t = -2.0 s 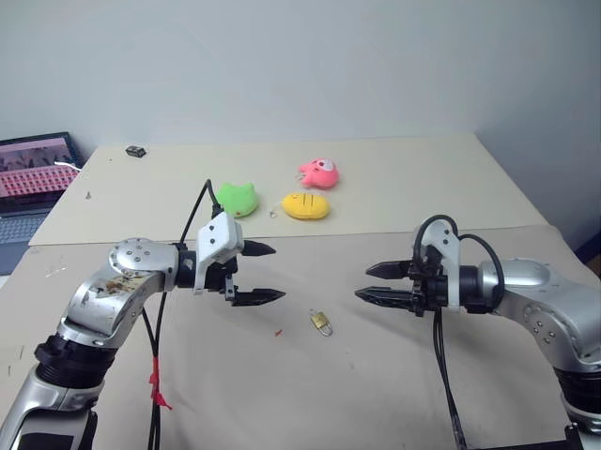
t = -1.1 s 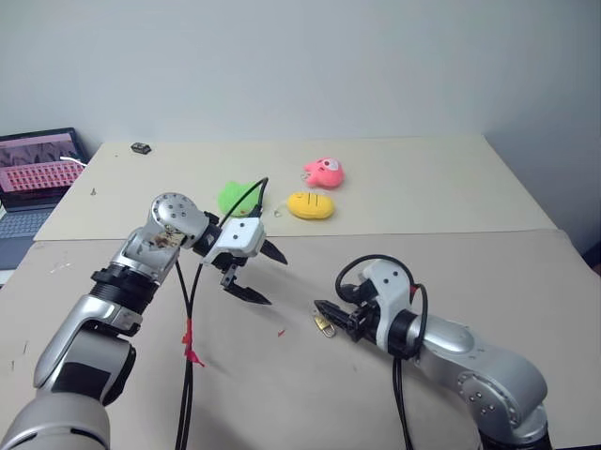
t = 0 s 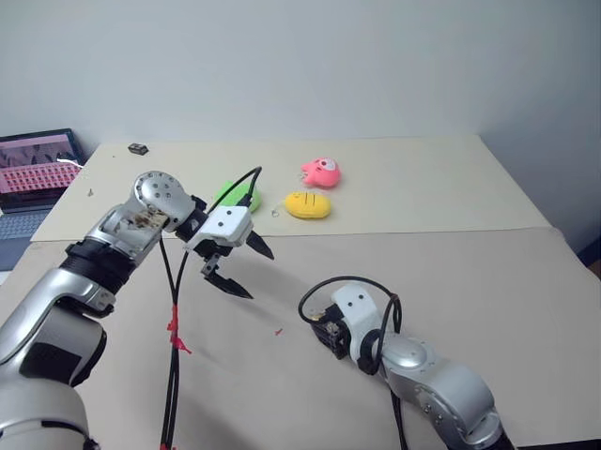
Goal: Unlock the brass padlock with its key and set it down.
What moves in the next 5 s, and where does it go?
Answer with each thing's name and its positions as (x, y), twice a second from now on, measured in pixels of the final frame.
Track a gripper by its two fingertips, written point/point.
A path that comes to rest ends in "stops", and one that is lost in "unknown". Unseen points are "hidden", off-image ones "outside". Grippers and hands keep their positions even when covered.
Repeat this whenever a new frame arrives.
brass padlock: (321, 323) (320, 320) (348, 282) (349, 264) (352, 262) (354, 250) stops
small silver key: (313, 312) (313, 311) (335, 279) (333, 261) (334, 260) (337, 248) stops
left gripper: (274, 260)/(254, 298) (273, 256)/(253, 295) (284, 243)/(282, 279) (309, 250)/(324, 274) (326, 250)/(343, 272) (328, 250)/(339, 265) (339, 250)/(341, 255) (342, 250)/(343, 252) (342, 251)/(343, 254) (340, 248)/(342, 256) (341, 240)/(350, 249)
right gripper: (330, 317)/(312, 325) (325, 318)/(316, 324) (349, 277)/(347, 288) (345, 254)/(342, 271) (348, 252)/(345, 270) (351, 241)/(347, 258) stops

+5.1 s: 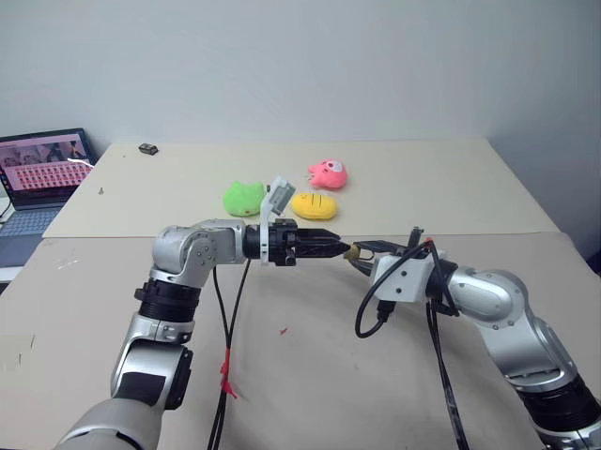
brass padlock: (357, 252) (362, 252) (367, 250) (370, 249) (364, 251) (359, 250) (357, 248) stops
small silver key: (339, 249) (343, 249) (349, 247) (351, 246) (346, 246) (341, 246) (339, 244) (338, 245) (337, 244) (336, 244) hidden
left gripper: (341, 238)/(351, 247) (344, 242)/(354, 254) (347, 244)/(358, 257) (351, 244)/(364, 256) (355, 243)/(364, 251) (357, 244)/(364, 251) (356, 243)/(365, 252) (358, 246)/(363, 251) (355, 244)/(363, 253) (351, 241)/(363, 252) (353, 241)/(361, 248)
right gripper: (353, 243)/(348, 261) (358, 242)/(354, 260) (364, 240)/(360, 258) (367, 240)/(362, 257) (359, 242)/(354, 259) (354, 241)/(349, 259) (352, 239)/(348, 258) stops

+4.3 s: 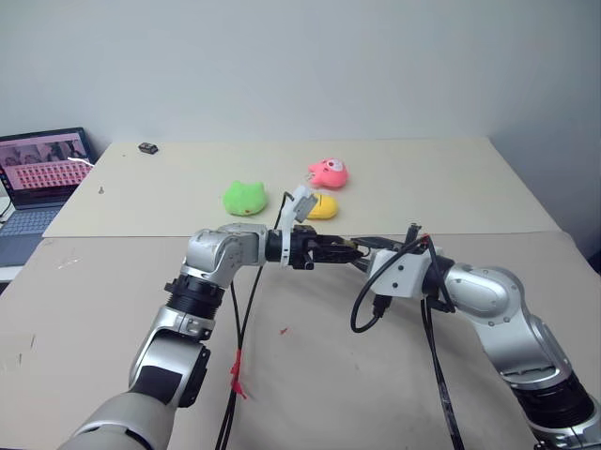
brass padlock: (354, 247) (354, 246) (355, 244) (354, 244) (355, 241) (363, 236) (360, 228) (358, 222) (354, 226) (346, 229) (348, 229)
left gripper: (350, 241)/(364, 254) (352, 241)/(362, 250) (354, 241)/(360, 245) (354, 242)/(357, 245) (356, 240)/(358, 243) (362, 235)/(365, 238) (358, 226)/(361, 228) (356, 221)/(359, 223) (352, 223)/(355, 226) (345, 227)/(347, 229) (346, 226)/(349, 229)
right gripper: (349, 239)/(347, 258) (350, 237)/(347, 255) (351, 235)/(347, 252) (351, 228)/(342, 258) (359, 241)/(356, 251) (359, 248)/(358, 251) (358, 246)/(357, 249) (352, 234)/(351, 238) (352, 231)/(351, 233) (355, 220)/(353, 224) (365, 232)/(363, 234)

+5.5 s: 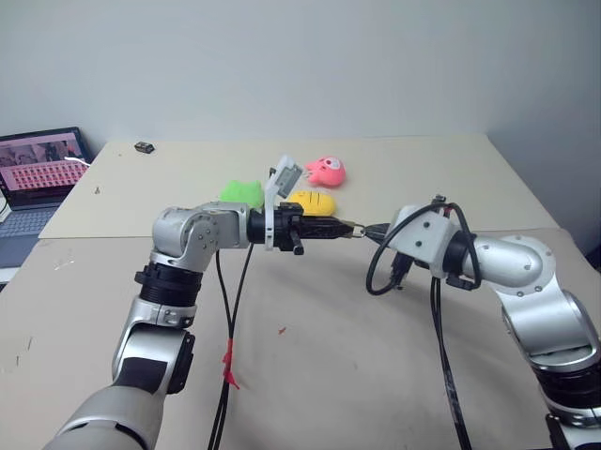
brass padlock: (351, 230) (360, 235) (360, 237) (354, 233) (347, 223) (344, 222) (342, 224) (343, 225) (343, 223) (328, 245) (309, 265)
left gripper: (351, 228)/(354, 230) (357, 233)/(360, 236) (355, 234)/(358, 237) (348, 230)/(351, 233) (345, 219)/(347, 222) (341, 219)/(344, 222) (340, 221)/(343, 223) (342, 221)/(345, 224) (344, 221)/(346, 223) (330, 241)/(333, 244) (311, 261)/(314, 265)
right gripper: (362, 229)/(361, 233) (352, 226)/(350, 229) (355, 232)/(352, 236) (351, 230)/(349, 234) (347, 225)/(345, 229) (343, 226)/(341, 229) (343, 229)/(341, 232) (350, 230)/(348, 232) (368, 246)/(366, 249) (377, 220)/(362, 250) (359, 217)/(340, 256)

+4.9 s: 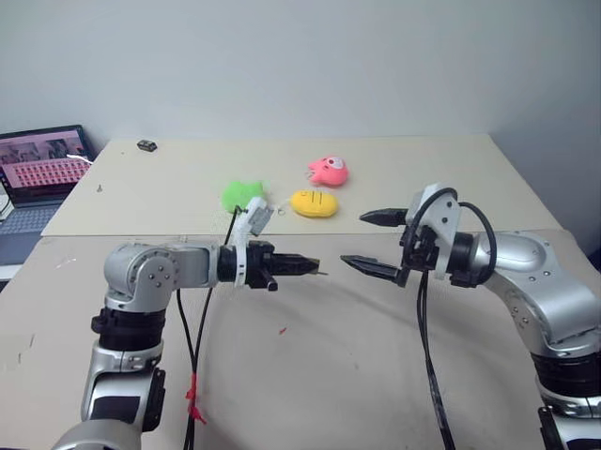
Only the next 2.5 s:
brass padlock: (315, 267) (285, 255) (292, 282) (306, 298) (292, 301) (286, 301)
small silver key: hidden (271, 261) hidden hidden (270, 307) (271, 305)
left gripper: (316, 263)/(319, 266) (290, 252)/(291, 261) (295, 284)/(292, 289) (309, 298)/(306, 303) (286, 291)/(274, 312) (252, 283)/(250, 317)
right gripper: (359, 217)/(340, 257) (358, 217)/(340, 255) (360, 218)/(341, 258) (363, 231)/(346, 271) (365, 238)/(350, 279) (361, 249)/(351, 291)

